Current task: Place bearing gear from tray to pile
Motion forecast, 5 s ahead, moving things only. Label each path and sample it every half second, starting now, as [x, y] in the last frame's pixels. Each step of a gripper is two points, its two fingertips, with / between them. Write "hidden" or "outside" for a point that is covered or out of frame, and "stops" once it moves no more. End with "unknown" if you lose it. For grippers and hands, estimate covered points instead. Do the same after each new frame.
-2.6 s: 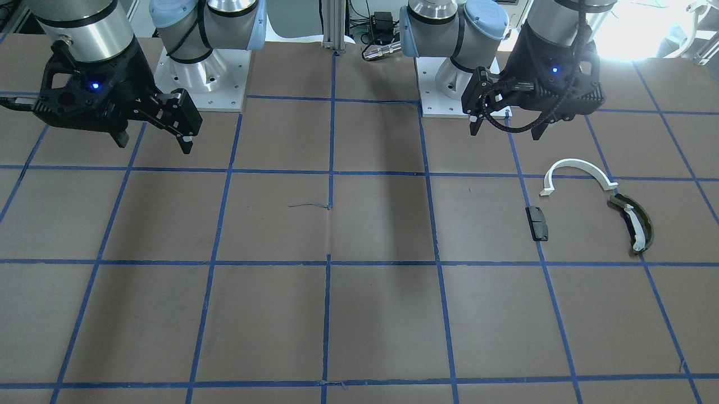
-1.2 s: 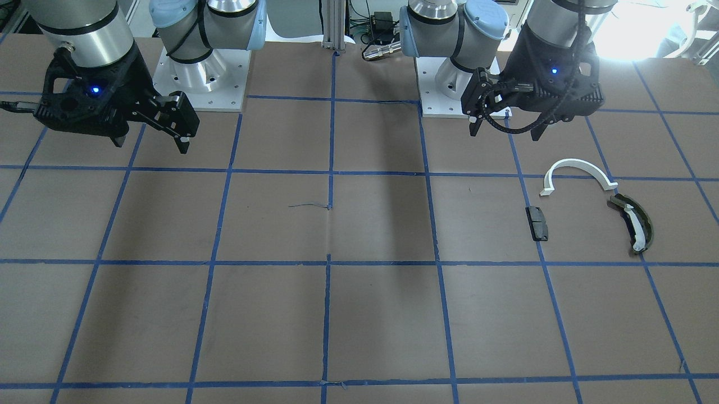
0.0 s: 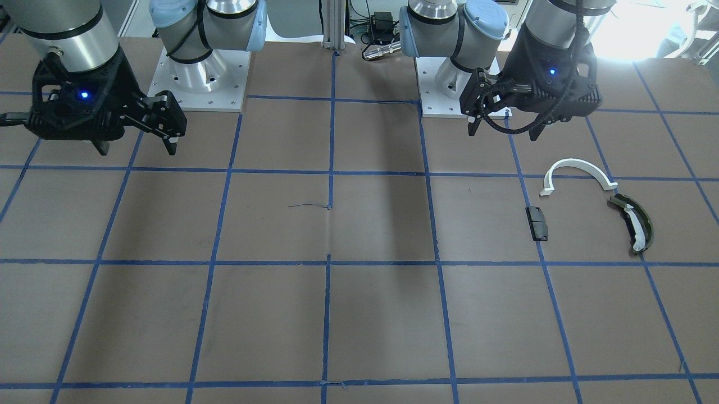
robot's right gripper: [170, 149]/[108, 148] [69, 162]/[2, 170] outside outside outside outside outside outside outside outside [35, 245]/[21, 253]

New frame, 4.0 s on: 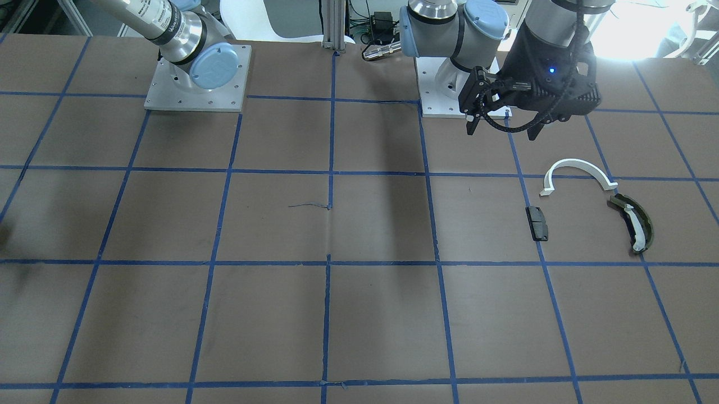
robot's left gripper: [527, 136]/[471, 132] [527, 137]/[471, 132] [527, 137]/[471, 132] [527, 137]/[471, 132] [527, 137]/[471, 132] [527, 137]/[471, 132] [526, 141]/[471, 137] [457, 187]/[406, 184] [380, 231]/[336, 228] [356, 257]/[315, 254] [347, 263]/[310, 260]
robot's right gripper: outside outside [28, 243]/[15, 252] [165, 262]/[153, 268] [310, 252]/[299, 255] [335, 249]/[315, 255] [279, 262]/[233, 278] [89, 266]/[32, 292] outside outside outside

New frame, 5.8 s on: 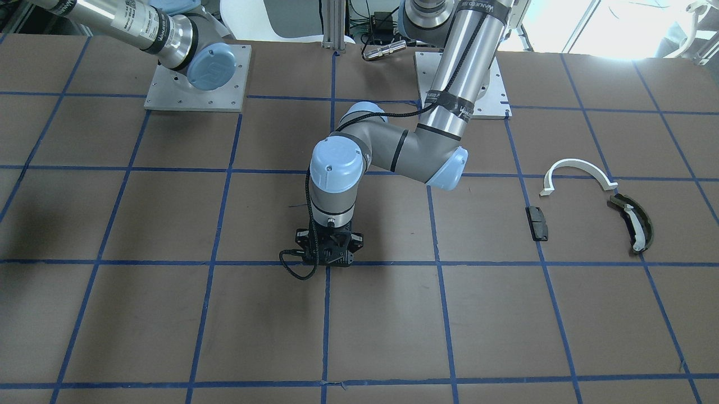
robot's left gripper: [332, 262]/[322, 261] [387, 267]/[376, 266] [496, 264]/[485, 263] [508, 247]/[498, 246] [553, 242]/[542, 241] [588, 233]/[578, 232] [609, 238]/[581, 234] [569, 260]/[533, 254] [504, 262]/[468, 261] [433, 259]/[397, 260] [368, 254]/[333, 257]
robot's right gripper: outside outside outside outside [36, 290]/[22, 298] [222, 290]/[209, 294] [336, 275]/[324, 277] [341, 269]/[330, 271] [340, 270]/[311, 275] [310, 239]/[261, 244] [267, 176]/[211, 178]

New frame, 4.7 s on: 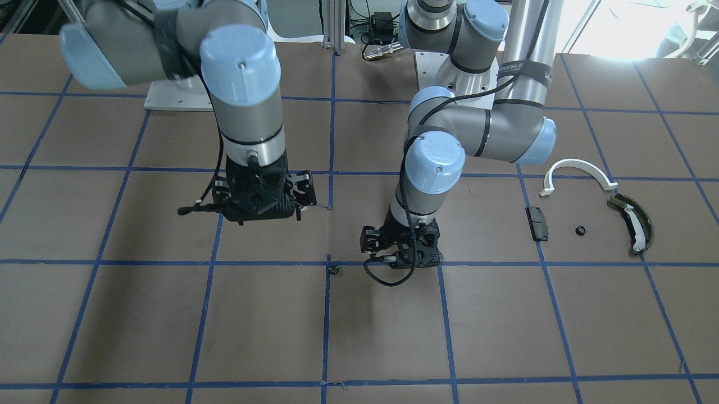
small black bearing gear: [333, 269] hidden hidden hidden hidden hidden hidden hidden hidden [591, 230] [591, 230]
robot's left gripper: [410, 256]/[373, 258] [358, 257]/[323, 259] [343, 270]/[320, 271] [340, 273]/[329, 273] [441, 273]/[430, 274] [552, 247]/[541, 247] [608, 224]/[599, 223] [594, 224]/[585, 223] [597, 226]/[589, 225] [599, 230]/[590, 229] [610, 235]/[598, 233]
robot's right gripper: [296, 218]/[245, 221] [256, 172]/[199, 172] [249, 170]/[192, 171] [248, 174]/[191, 174] [225, 164]/[164, 162] [199, 154]/[137, 149] stops

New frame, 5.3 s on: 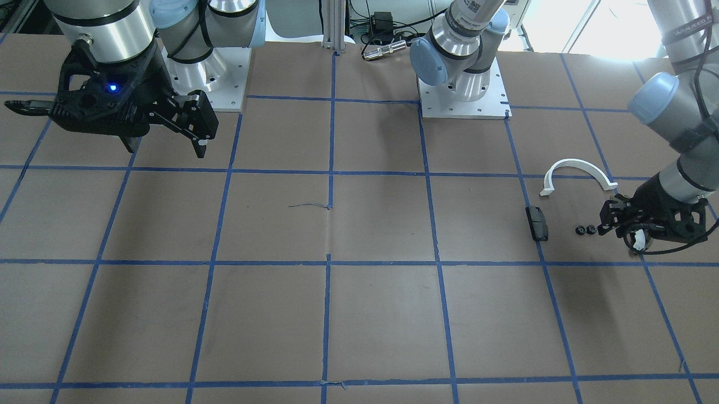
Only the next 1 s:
robot's left gripper: [615, 232]/[597, 230] [577, 197]/[550, 197] [507, 165]/[459, 161]

